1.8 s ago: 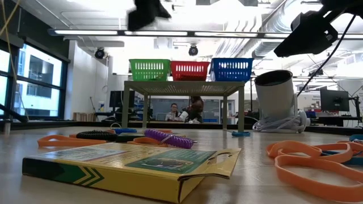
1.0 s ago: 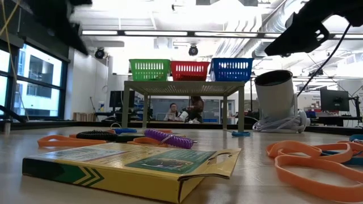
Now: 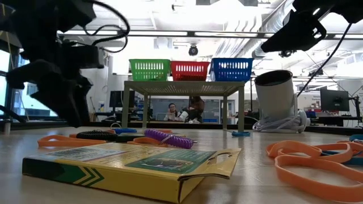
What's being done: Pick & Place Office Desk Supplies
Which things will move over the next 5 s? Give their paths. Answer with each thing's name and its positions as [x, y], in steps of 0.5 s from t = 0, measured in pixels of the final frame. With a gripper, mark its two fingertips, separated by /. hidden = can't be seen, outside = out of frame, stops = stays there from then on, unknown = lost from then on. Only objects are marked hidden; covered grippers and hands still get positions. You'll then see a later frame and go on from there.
orange rubber band: [93, 134] [93, 134] [93, 134] [93, 134] [115, 104] [142, 67] [163, 37] hidden hidden hidden hidden
robot's left gripper: [93, 110]/[85, 111] [108, 111]/[107, 110] [105, 122]/[103, 123] [105, 129]/[104, 130] [116, 110]/[116, 110] [154, 36]/[154, 36] [159, 32]/[159, 32] [154, 56]/[154, 56] [153, 57]/[157, 57] [159, 41]/[163, 40] [105, 40]/[105, 37]
robot's right gripper: [293, 10]/[263, 48] [291, 10]/[262, 49] [292, 14]/[263, 50] [292, 14]/[263, 50] [292, 14]/[263, 50] [288, 15]/[261, 50] [288, 14]/[261, 50] [280, 46]/[257, 69] [281, 45]/[256, 70] [278, 45]/[255, 69] [286, 42]/[260, 73]

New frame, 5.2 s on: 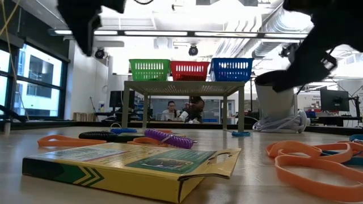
orange rubber band: hidden hidden hidden hidden hidden hidden hidden hidden hidden [324, 19] [289, 25]
robot's left gripper: [92, 45]/[89, 42] [72, 59]/[66, 57] [81, 56]/[76, 53] [83, 56]/[78, 53] [84, 55]/[80, 52] [84, 55]/[80, 52] [85, 55]/[80, 51] [85, 55]/[81, 51] [115, 45]/[113, 39] [197, 47]/[201, 42] [239, 19]/outside
robot's right gripper: [296, 55]/[274, 89] outside/[342, 89] outside outside outside outside outside outside outside [296, 3]/[295, 3] [276, 11]/[276, 11]

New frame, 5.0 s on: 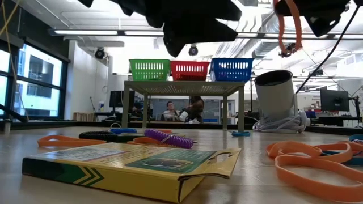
orange rubber band: [289, 25] [258, 27] [251, 31] [251, 32] [246, 35] [246, 37] [234, 40] [188, 29] [154, 24] [152, 53] [153, 63]
robot's left gripper: [239, 19]/outside [250, 3]/outside [247, 14]/outside [248, 9]/outside [253, 6]/outside outside [249, 5]/[249, 5] outside [159, 9]/[159, 9] [156, 34]/[156, 34] [159, 56]/[159, 56]
robot's right gripper: [276, 11]/[276, 11] [246, 19]/[246, 19] [240, 17]/[240, 17] [238, 18]/[238, 18] [236, 21]/[236, 21] [240, 16]/[239, 18] [247, 12]/[245, 24] outside/[269, 13] [265, 18]/[261, 30] [262, 25]/[259, 36] [266, 27]/[261, 38]

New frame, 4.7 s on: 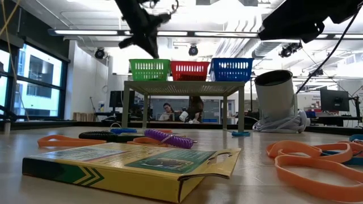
orange rubber band: [154, 65] [151, 62] [149, 59] [146, 57] hidden hidden hidden hidden hidden hidden hidden
black coil keychain: [98, 136] [98, 136] [98, 136] [98, 136] [98, 136] [98, 136] [98, 136] [98, 136] [98, 136] [94, 136] [88, 137]
robot's left gripper: [158, 49]/[158, 49] [159, 56]/[161, 55] [159, 53]/[165, 51] [150, 42]/[155, 40] [153, 52]/[158, 52] [146, 39]/[150, 38] outside [90, 32]/[79, 29] [87, 83]/[77, 79] [96, 110]/[88, 109] [91, 122]/[76, 124]
robot's right gripper: [263, 26]/[259, 37] [266, 27]/[261, 38] [266, 27]/[261, 38] [252, 50]/[251, 57] [247, 59]/[246, 64] [250, 61]/[248, 66] [257, 59]/[254, 66] [263, 55]/[259, 64] [256, 57]/[254, 65] stops

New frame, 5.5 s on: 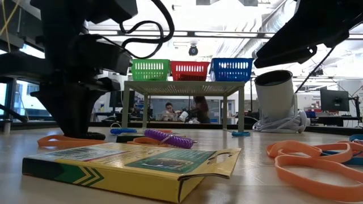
black coil keychain: [86, 137] [113, 91] [156, 60] [198, 30] [240, 0] [239, 0] [237, 1] [235, 1] [248, 4] [261, 6] [269, 7]
robot's left gripper: [77, 142]/[74, 143] [109, 71]/[108, 71] outside outside outside outside outside outside outside [203, 45]/[202, 22] [188, 57]/[184, 37]
robot's right gripper: [257, 57]/[254, 65] [250, 51]/[250, 62] [262, 7]/[252, 23] outside outside outside outside outside outside [276, 4]/[275, 4] [252, 2]/[252, 2]

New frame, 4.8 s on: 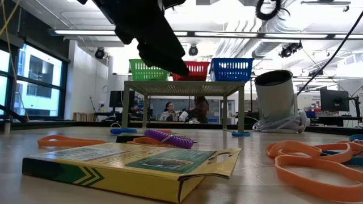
robot's left gripper: [189, 57]/[185, 37] [186, 59]/[181, 40] [182, 56]/[173, 35] [182, 56]/[173, 35] [180, 57]/[171, 37] [179, 59]/[169, 40] [178, 59]/[170, 39] [185, 54]/[178, 33] stops
robot's right gripper: outside [236, 11]/[236, 11] [231, 49]/[232, 49] [228, 57]/[232, 58] [224, 44]/[233, 45] [241, 7]/[247, 16] [289, 57]/[284, 61] [242, 101]/[239, 98] [234, 131]/[234, 125] [232, 131]/[234, 126] [236, 134]/[237, 130]

